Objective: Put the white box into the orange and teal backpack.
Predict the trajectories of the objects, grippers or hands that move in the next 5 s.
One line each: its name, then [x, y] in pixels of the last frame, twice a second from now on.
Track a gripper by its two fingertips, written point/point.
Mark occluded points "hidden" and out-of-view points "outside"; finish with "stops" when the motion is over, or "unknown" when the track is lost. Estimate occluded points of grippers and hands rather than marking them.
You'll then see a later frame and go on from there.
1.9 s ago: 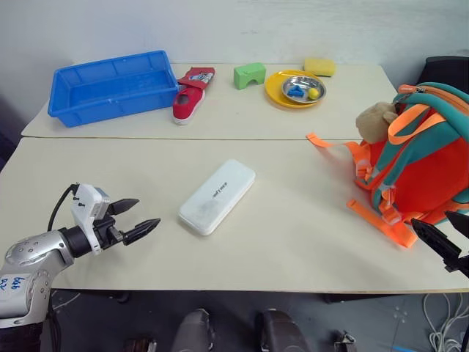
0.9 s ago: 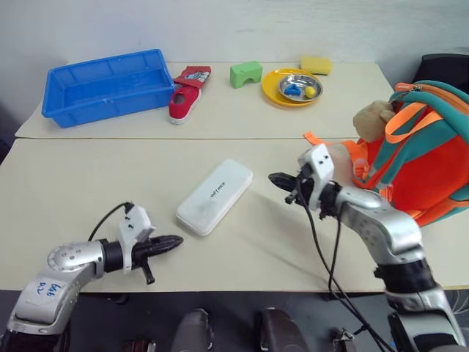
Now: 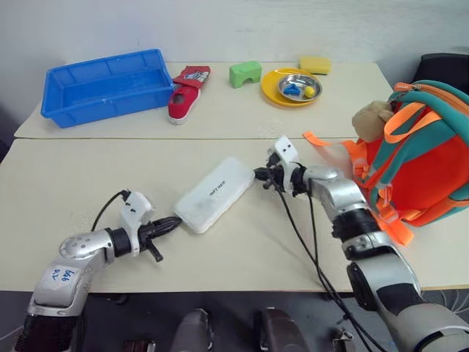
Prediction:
white box: [215, 195] [219, 203] [224, 208] [226, 206] [229, 200] [233, 190] [241, 171] [248, 151] [238, 139] [209, 114] [224, 79]
orange and teal backpack: [421, 157] [421, 157] [421, 157] [427, 161] [430, 163] [431, 164] [427, 160] [423, 157] [425, 152] [384, 162] [370, 182]
beige plush keychain: [376, 122] [376, 122] [376, 122] [382, 125] [387, 126] [389, 126] [384, 124] [379, 122] [383, 116] [321, 140] [307, 177]
left gripper: [180, 219]/[182, 221] [173, 212]/[176, 216] [166, 203]/[172, 212] [185, 204]/[191, 203] [199, 203]/[206, 200] [210, 200]/[218, 198] [216, 184]/[225, 180] [223, 167]/[231, 163] [216, 157]/[223, 153] [192, 137]/[199, 131] [197, 114]/[204, 107]
right gripper: [254, 172]/[255, 174] [267, 195]/[270, 196] [280, 205]/[283, 206] [273, 207]/[275, 209] [273, 208]/[275, 210] [285, 207]/[288, 208] [331, 184]/[338, 186] [377, 162]/[388, 164] [376, 147]/[390, 149] [336, 172]/[349, 173] [355, 212]/[365, 210]

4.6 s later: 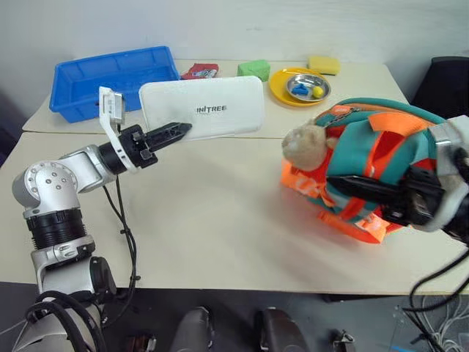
white box: [202, 109] [235, 87] [278, 118] [281, 123] [284, 129] [292, 135] [304, 140] [285, 111] [309, 125] [308, 152] hidden
orange and teal backpack: [374, 164] [372, 183] [378, 188] [380, 190] [383, 193] [386, 194] [390, 194] stops
beige plush keychain: [306, 147] [310, 178] [325, 183] [329, 187] [334, 190] [337, 188] [337, 184] [334, 180] [337, 183] [330, 189] [323, 176]
left gripper: [187, 132]/[193, 125] [206, 120]/[213, 114] [242, 145]/[249, 142] [244, 149]/[251, 146] [246, 153]/[253, 150] [254, 155]/[260, 153] [266, 155]/[273, 154] [250, 134]/[256, 131] [270, 142]/[278, 141] [271, 160]/[277, 162] [281, 152]/[282, 167]
right gripper: [326, 179]/[339, 180] [357, 213]/[367, 211] [366, 218]/[375, 217] [367, 219]/[377, 217] [368, 219]/[378, 218] [364, 217]/[374, 216] [357, 217]/[368, 216] [361, 218]/[371, 217] [356, 221]/[366, 220] [355, 224]/[366, 224] [352, 223]/[363, 223]

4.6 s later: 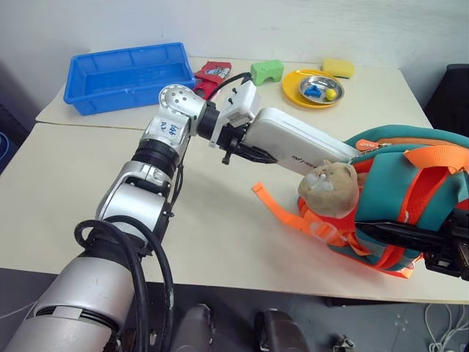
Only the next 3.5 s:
orange and teal backpack: [392, 197] [388, 197] [384, 196] [381, 196] [380, 198] [381, 197] [380, 200] [380, 196]
beige plush keychain: [330, 189] [321, 173] [312, 156] [309, 146] [311, 145] [309, 148] [269, 162] [262, 183]
left gripper: [272, 159]/[278, 161] [283, 151]/[283, 168] [294, 142]/[289, 175] [307, 126]/[309, 170] [303, 91]/[308, 131] [309, 133]/[312, 161] [266, 148]/[269, 163] [262, 169]/[262, 188]
right gripper: [355, 224]/[366, 224] [351, 222]/[362, 222] [347, 220]/[358, 221] [344, 221]/[356, 222] [342, 226]/[353, 227] [344, 225]/[356, 226] [353, 231]/[367, 231] [364, 234]/[392, 224]

